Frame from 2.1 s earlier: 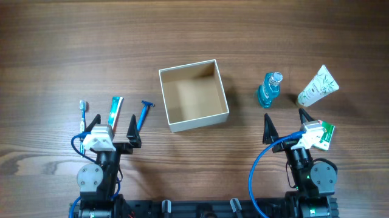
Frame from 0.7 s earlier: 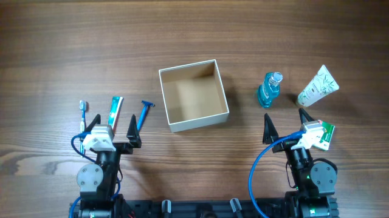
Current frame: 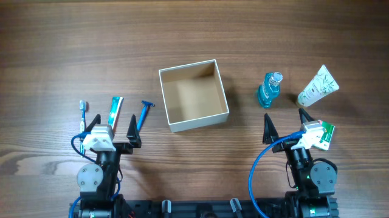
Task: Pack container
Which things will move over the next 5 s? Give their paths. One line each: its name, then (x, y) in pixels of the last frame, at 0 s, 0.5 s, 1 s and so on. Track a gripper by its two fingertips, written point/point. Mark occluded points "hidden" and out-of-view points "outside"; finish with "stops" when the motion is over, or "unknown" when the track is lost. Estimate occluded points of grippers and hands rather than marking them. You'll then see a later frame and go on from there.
blue mouthwash bottle: (269, 90) (269, 90) (269, 90) (269, 90) (269, 90) (269, 91) (265, 85) (236, 83) (204, 85) (181, 86) (181, 85)
robot's left gripper: (100, 115)/(133, 116) (100, 115)/(133, 116) (102, 118)/(133, 117) (100, 110)/(131, 102) (108, 109)/(138, 101) (108, 109)/(138, 101) (108, 109)/(138, 101) (105, 112)/(136, 103) (94, 118)/(125, 106) stops
robot's right gripper: (267, 114)/(298, 109) (267, 114)/(298, 109) (267, 114)/(296, 111) (269, 83)/(301, 86) (262, 86)/(292, 85) (269, 84)/(280, 84) (265, 77)/(276, 76) (209, 66)/(221, 62) (185, 73)/(195, 70) (181, 78)/(191, 76) (174, 82)/(195, 75)

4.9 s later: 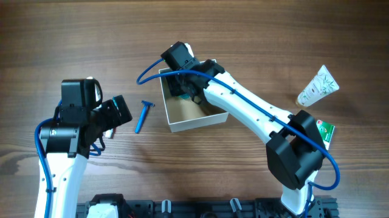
white lotion tube: (318, 88) (318, 88) (318, 88) (318, 88) (318, 88) (318, 88) (317, 88) (312, 81) (295, 68) (232, 65) (206, 71)
robot's right gripper: (174, 82)/(195, 76) (228, 59)/(241, 60) (240, 105)/(248, 106) (229, 111)/(237, 111) (240, 101)/(256, 101) (327, 65)/(361, 73) (313, 79)/(339, 82) (323, 82)/(324, 82) (306, 57)/(307, 57) (229, 59)/(230, 59) (209, 60)/(209, 60)

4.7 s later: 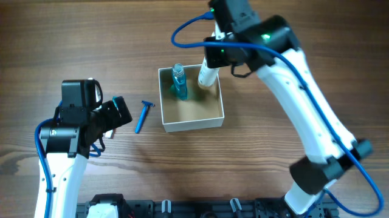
white lotion tube: (210, 69) (204, 73) stops
green soap box: hidden hidden hidden hidden (322, 135) (322, 135) (322, 135) (322, 136) (322, 137) (325, 130) (239, 78)
robot's right gripper: (215, 53)/(215, 53) (206, 57)/(206, 57) (203, 58)/(210, 57) (264, 27)/(287, 33) (325, 86)/(350, 105) (326, 114)/(348, 140) (319, 119)/(343, 139) (311, 126)/(333, 145) (317, 130)/(328, 140) (319, 122)/(331, 131) (236, 90)/(247, 77)

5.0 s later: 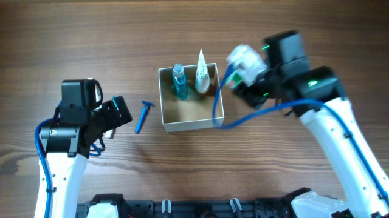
green soap box: (239, 78) (198, 107) (191, 109) (187, 111) stops
robot's left gripper: (93, 120)/(125, 108) (93, 120)/(125, 108) (93, 120)/(125, 108) (93, 120)/(125, 108) (119, 121)/(148, 115) (128, 118)/(155, 118) (133, 118)/(152, 119) (139, 120)/(144, 121) (141, 120)/(142, 120) (150, 86)/(151, 87) (192, 102)/(192, 103)
robot's right gripper: (236, 90)/(247, 77) (199, 113)/(202, 96) (193, 115)/(196, 92) (203, 92)/(228, 64) (250, 72)/(281, 69) (248, 73)/(278, 72) (248, 74)/(278, 72) (248, 75)/(278, 73) (252, 74)/(284, 74) (300, 72)/(323, 94) (294, 82)/(315, 104)

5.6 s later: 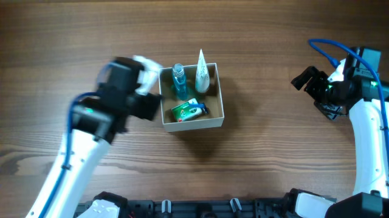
blue razor: (196, 108) (202, 118) (202, 118) (202, 118) (202, 118) (202, 118) (202, 118) (202, 118) hidden hidden hidden
small teal toothpaste tube: hidden (114, 116) (114, 116) (114, 116) (116, 117) (142, 106) (167, 95) (189, 101) (207, 104) (211, 104) (211, 104)
robot's left gripper: (127, 82)/(158, 99) (96, 110)/(125, 106) (102, 113)/(129, 110) (103, 114)/(129, 111) (114, 118)/(120, 117) (116, 118)/(117, 118) (161, 80)/(162, 80) (191, 96)/(192, 98) (182, 88)/(194, 105) (76, 83)/(110, 81) (78, 130)/(104, 118)

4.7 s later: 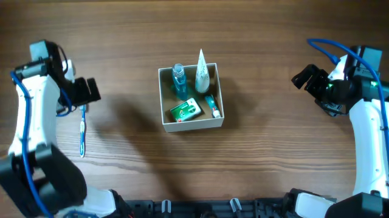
blue and white toothbrush: (83, 128) (86, 128) (90, 127) (93, 126) (105, 117) (153, 89) (193, 107) stops
robot's left gripper: (67, 108)/(98, 98) (80, 132)/(107, 121) (87, 127)/(99, 122) (93, 125)/(96, 123) (97, 123)/(97, 123) (161, 90)/(161, 90) (197, 103)/(197, 104) (185, 86)/(197, 114) (109, 65)/(143, 72) (101, 77)/(135, 79) (97, 122)/(132, 124)
robot's right gripper: (294, 80)/(316, 100) (294, 80)/(317, 99) (294, 80)/(316, 100) (293, 81)/(316, 100) (293, 81)/(316, 101) (293, 81)/(316, 100) (293, 81)/(316, 100) (293, 82)/(316, 101) (279, 56)/(311, 62) (285, 60)/(321, 62) (287, 112)/(323, 113)

